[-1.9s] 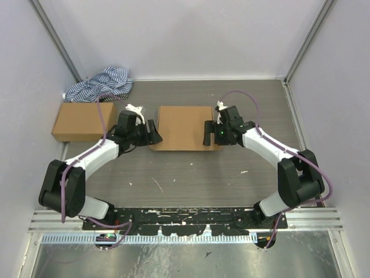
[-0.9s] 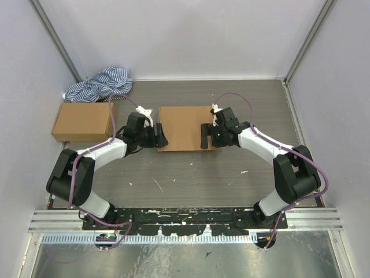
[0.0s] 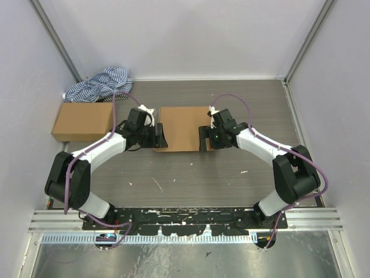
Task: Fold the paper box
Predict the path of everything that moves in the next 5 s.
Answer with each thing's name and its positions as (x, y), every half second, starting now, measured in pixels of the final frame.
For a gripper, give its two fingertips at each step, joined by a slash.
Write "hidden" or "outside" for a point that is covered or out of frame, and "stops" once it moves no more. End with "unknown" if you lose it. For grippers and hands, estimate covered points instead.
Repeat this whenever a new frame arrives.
robot's left gripper: (156, 145)/(167, 145) (154, 139)/(166, 139) (157, 143)/(169, 143) (158, 150)/(169, 150) (161, 152)/(170, 152) (161, 154)/(170, 154) (161, 154)/(170, 154) (159, 152)/(167, 152) (157, 151)/(164, 151) (154, 146)/(161, 146) (160, 131)/(164, 131)
robot's right gripper: (200, 149)/(217, 147) (200, 149)/(217, 147) (199, 150)/(216, 147) (199, 150)/(216, 148) (200, 151)/(216, 148) (201, 151)/(217, 149) (201, 150)/(217, 148) (204, 153)/(219, 150) (208, 152)/(221, 150) (212, 149)/(218, 149) (207, 111)/(214, 111)

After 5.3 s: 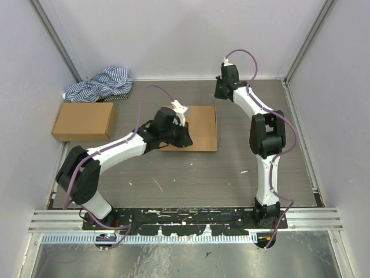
brown cardboard box: (188, 129) (188, 130) (187, 133) (181, 137) (172, 142) (169, 142) (170, 142) (171, 143) (175, 146) (176, 149) (175, 149)
robot's left gripper: (191, 142)/(192, 142) (199, 148)/(201, 149) (202, 151)/(204, 152) (199, 155)/(200, 156) (191, 160)/(196, 163) (182, 165)/(189, 168) (164, 167)/(169, 168) (140, 166)/(145, 165) (148, 160)/(152, 160) (170, 167)/(174, 166) (161, 158)/(180, 160)
robot's right gripper: (216, 96)/(217, 96) (210, 102)/(211, 102) (205, 114)/(205, 114) (194, 119)/(194, 118) (187, 123)/(188, 123) (185, 124)/(186, 124) (179, 119)/(181, 119) (174, 121)/(176, 121) (178, 129)/(179, 129) (176, 127)/(178, 126) (193, 105)/(211, 102)

